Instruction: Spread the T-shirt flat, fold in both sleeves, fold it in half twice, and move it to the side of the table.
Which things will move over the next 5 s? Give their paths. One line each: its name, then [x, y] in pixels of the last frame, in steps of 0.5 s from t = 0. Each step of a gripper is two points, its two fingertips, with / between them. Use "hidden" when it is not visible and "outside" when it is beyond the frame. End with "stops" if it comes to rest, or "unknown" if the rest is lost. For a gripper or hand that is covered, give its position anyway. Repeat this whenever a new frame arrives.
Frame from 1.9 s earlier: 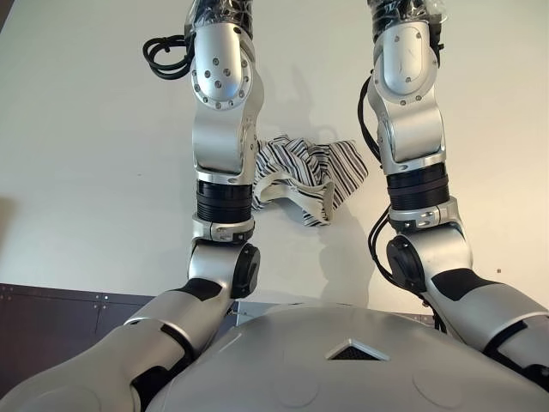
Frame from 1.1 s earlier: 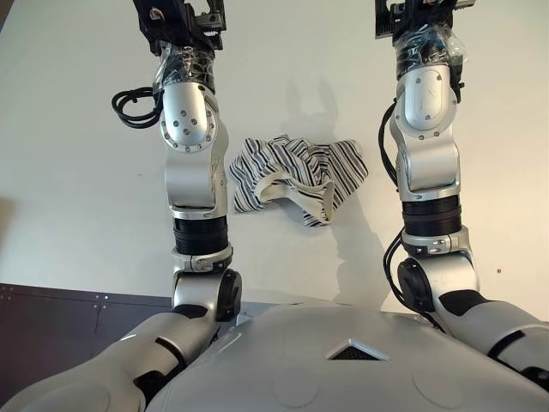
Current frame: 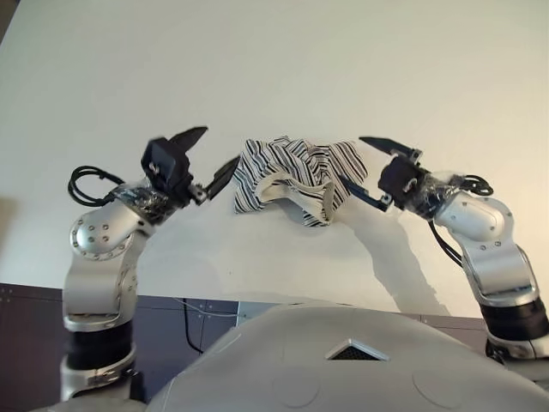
black and white striped T-shirt: [299, 177] [307, 165] [325, 159] [319, 167] [303, 169] [289, 159] [282, 150] [299, 141] [324, 135] [348, 128] [360, 135]
left gripper: [208, 127]/[240, 155] [245, 157]/[257, 190] [256, 114]/[279, 142] [267, 125]/[284, 154] [256, 131]/[270, 159] [231, 110]/[250, 132] [215, 103]/[237, 123] [235, 142]/[249, 175] [243, 137]/[257, 169] [251, 132]/[266, 164] [261, 145]/[274, 178]
right gripper: [359, 137]/[338, 175] [368, 123]/[353, 155] [349, 134]/[340, 168] [346, 125]/[333, 158] [350, 127]/[338, 159] [352, 145]/[347, 177] [356, 148]/[353, 180] [362, 104]/[345, 138] [343, 114]/[328, 147] [324, 124]/[311, 156] [329, 113]/[315, 142]

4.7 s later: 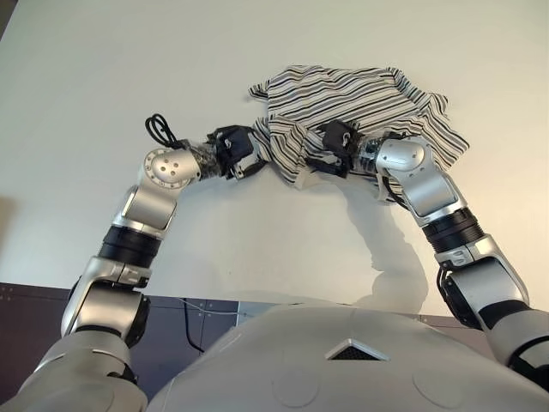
black and white striped T-shirt: [358, 125] [361, 141] [364, 157] [360, 158] [355, 155] [356, 153] [349, 151] [334, 137] [331, 134] stops
left gripper: [254, 130]/[269, 161] [266, 155]/[277, 188] [279, 180]/[285, 215] [271, 166]/[280, 199] [258, 142]/[273, 172] [257, 97]/[279, 124] [253, 115]/[274, 140] [172, 59]/[206, 89] [201, 159]/[216, 189] [239, 165]/[241, 192] [248, 167]/[245, 184]
right gripper: [317, 128]/[305, 160] [337, 103]/[322, 130] [358, 78]/[339, 101] [388, 100]/[369, 126] [420, 133]/[402, 165] [424, 125]/[402, 155] [419, 124]/[396, 152] [418, 96]/[391, 130] [422, 161]/[410, 193] [414, 167]/[411, 201] [404, 169]/[406, 199]

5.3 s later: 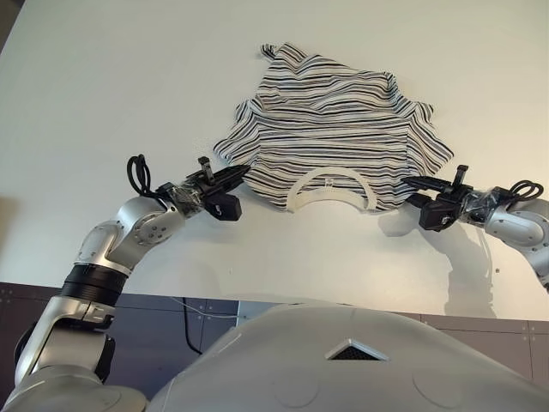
black and white striped T-shirt: [331, 134] [328, 72] [324, 10] [326, 9] [321, 133] [318, 164] [316, 166] [314, 167] [317, 165] [314, 165] [317, 171]
left gripper: [251, 167]/[246, 176] outside outside outside [262, 255]/[261, 263] [256, 232]/[261, 243] [249, 203]/[261, 218] [241, 174]/[261, 194] [228, 165]/[249, 186] [184, 140]/[213, 157] [172, 158]/[196, 176]
right gripper: [401, 179]/[405, 198] outside outside outside [389, 227]/[390, 235] [403, 199]/[397, 213] [421, 164]/[406, 185] [439, 129]/[414, 157] [447, 132]/[423, 161] [435, 159]/[417, 191] [460, 148]/[434, 176]

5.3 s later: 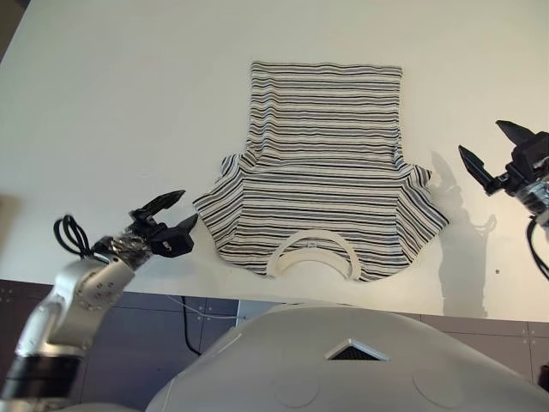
left gripper: [185, 191]/[198, 214] [201, 185]/[200, 212] [208, 186]/[204, 207] [208, 183]/[206, 190] [238, 167]/[238, 173] [268, 183]/[273, 196] [221, 192]/[233, 200] [155, 200]/[175, 201] [88, 207]/[116, 201] [96, 206]/[123, 201] [104, 206]/[130, 202]
right gripper: [496, 121]/[458, 145] [499, 89]/[456, 110] [490, 96]/[449, 115] [475, 108]/[435, 125] [467, 117]/[430, 133] [459, 108]/[424, 127] [452, 131]/[427, 154] [446, 162]/[431, 188] [439, 193]/[436, 222] [437, 196]/[435, 216] [435, 199]/[434, 211]

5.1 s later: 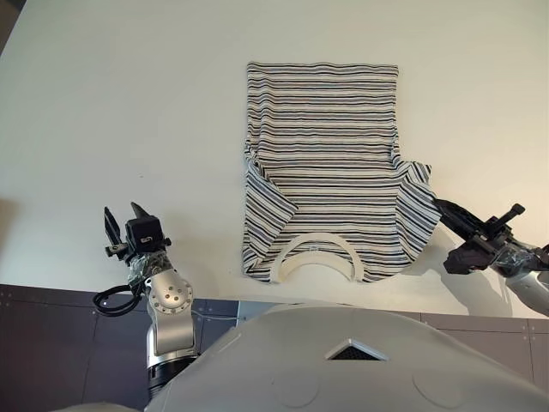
black and white striped T-shirt: [328, 175] [322, 173] [322, 173] [322, 173] [322, 173] [320, 174] [315, 177] [312, 173] [316, 134] [307, 131] [298, 128]
left gripper: [106, 206]/[131, 202] [112, 189]/[138, 189] [127, 173]/[152, 178] [230, 221]/[234, 248] [249, 231]/[247, 256] [258, 235]/[253, 256] [251, 229]/[249, 242] [244, 202]/[245, 209] [239, 91]/[242, 97] [216, 87]/[231, 92] [192, 82]/[220, 87]
right gripper: [434, 199]/[434, 209] [384, 210]/[389, 221] [373, 200]/[368, 209] [440, 226]/[428, 248] [408, 230]/[408, 251] [392, 231]/[398, 249] [400, 227]/[402, 239] [404, 200]/[404, 207] [398, 79]/[394, 86] [401, 65]/[388, 72] [405, 51]/[382, 58]

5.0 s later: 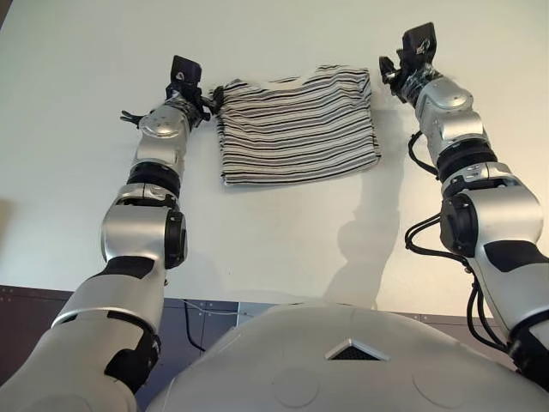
black and white striped T-shirt: [298, 128] [290, 125] [316, 141] [279, 202] [288, 193] [315, 184] stops
left gripper: [192, 82]/[220, 87] [191, 51]/[226, 55] [142, 60]/[179, 52] [151, 90]/[190, 88] [146, 92]/[184, 87] [143, 108]/[180, 104] [187, 144]/[210, 152] [231, 180]/[239, 201] [274, 215]/[269, 249] [270, 229]/[266, 247] [268, 237]/[264, 245]
right gripper: [405, 51]/[382, 58] [359, 56]/[354, 66] [395, 116]/[392, 138] [274, 261]/[277, 282] [305, 187]/[303, 207] [351, 144]/[341, 162] [354, 174]/[350, 194] [357, 204]/[359, 225] [360, 233]/[367, 257] [355, 242]/[361, 261] [352, 246]/[358, 264]

